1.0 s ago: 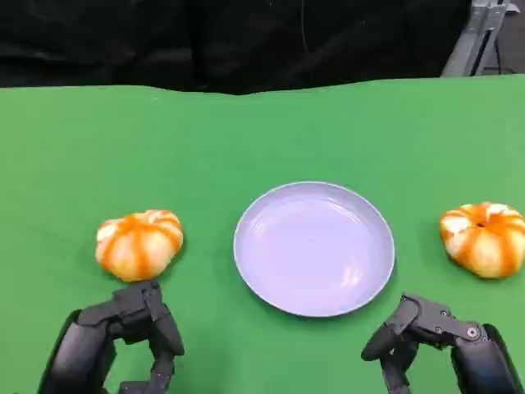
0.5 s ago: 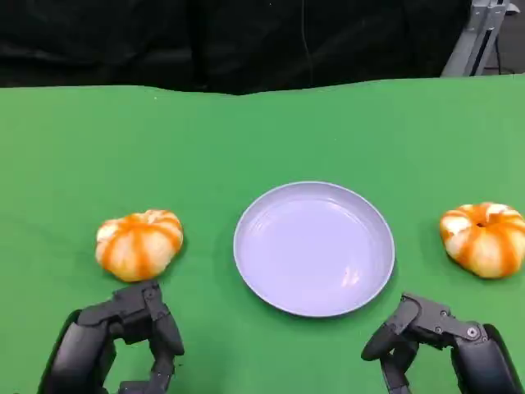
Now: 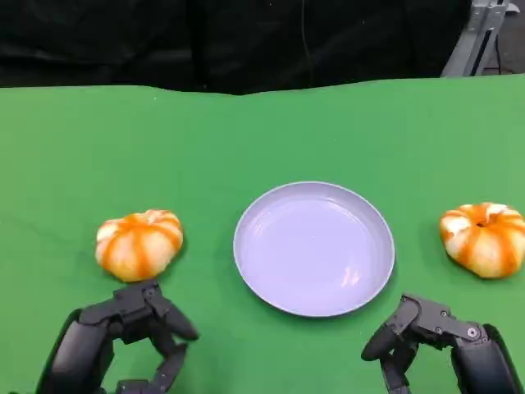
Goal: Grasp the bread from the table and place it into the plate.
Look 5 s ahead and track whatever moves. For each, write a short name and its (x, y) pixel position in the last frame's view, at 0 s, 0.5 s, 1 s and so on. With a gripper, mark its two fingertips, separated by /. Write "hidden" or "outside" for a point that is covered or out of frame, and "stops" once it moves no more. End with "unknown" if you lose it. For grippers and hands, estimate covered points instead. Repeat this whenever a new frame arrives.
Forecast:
orange striped bread bun: (139, 245) (139, 245) (139, 245) (141, 244) (155, 232) (205, 195) (271, 203) (304, 230) (304, 254) (304, 260) (304, 260)
left gripper: (184, 346)/(196, 337) (177, 339)/(191, 249) (154, 298)/(171, 208) (149, 277)/(163, 214) (162, 255)/(173, 212) (208, 228)/(221, 180) (269, 238)/(288, 188) (301, 256)/(322, 194) (298, 258)/(324, 167) (261, 269)/(280, 190) (207, 318)/(222, 274)
right gripper: (384, 355)/(363, 357) (384, 356)/(363, 358) (382, 354)/(361, 355) (380, 356)/(359, 357) (376, 358)/(356, 358) stops

